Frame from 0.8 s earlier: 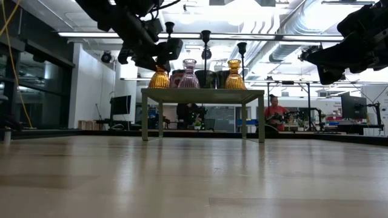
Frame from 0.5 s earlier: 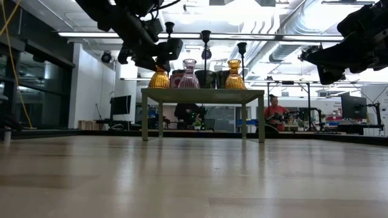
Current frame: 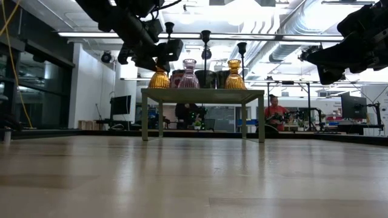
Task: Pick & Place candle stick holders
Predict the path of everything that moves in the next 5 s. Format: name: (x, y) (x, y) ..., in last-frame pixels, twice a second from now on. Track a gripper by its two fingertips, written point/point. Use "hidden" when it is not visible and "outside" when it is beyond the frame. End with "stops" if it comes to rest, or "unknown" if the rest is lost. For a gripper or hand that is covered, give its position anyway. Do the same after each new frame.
robot's left gripper: (160, 70)/(167, 70) (160, 70)/(167, 70) (161, 70)/(169, 70) (161, 71)/(169, 71) (159, 72)/(169, 71) (159, 67)/(175, 67) (158, 63)/(173, 64) (155, 62)/(170, 65) (155, 62)/(170, 65) (155, 60)/(171, 63) (158, 53)/(173, 57)

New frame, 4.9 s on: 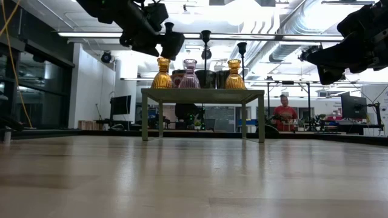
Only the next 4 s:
robot's left gripper: (159, 54)/(174, 58) (155, 43)/(170, 47) (169, 32)/(173, 22) (129, 34)/(123, 14) (109, 35)/(98, 14) (102, 37)/(91, 16) (105, 57)/(97, 42) (104, 61)/(93, 51) (104, 61)/(93, 50)

